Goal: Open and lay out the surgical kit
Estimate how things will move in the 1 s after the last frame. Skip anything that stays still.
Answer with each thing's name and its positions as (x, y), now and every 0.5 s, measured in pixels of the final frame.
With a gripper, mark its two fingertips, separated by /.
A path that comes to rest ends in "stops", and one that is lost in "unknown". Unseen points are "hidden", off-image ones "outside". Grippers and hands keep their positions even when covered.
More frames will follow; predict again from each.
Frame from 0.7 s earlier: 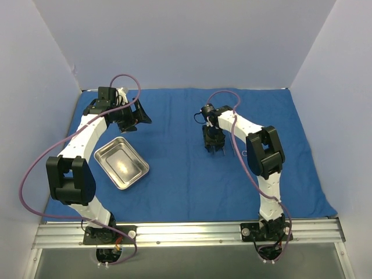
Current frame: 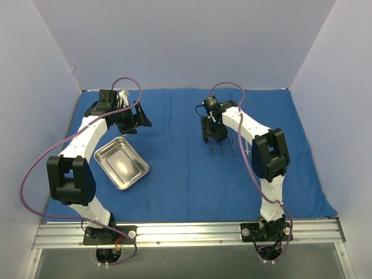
left gripper: (152, 126)/(137, 133) (159, 128)/(146, 136) (170, 153)/(160, 160)
right gripper: (206, 142)/(219, 142) (210, 139)/(222, 139) (218, 168)/(230, 171)

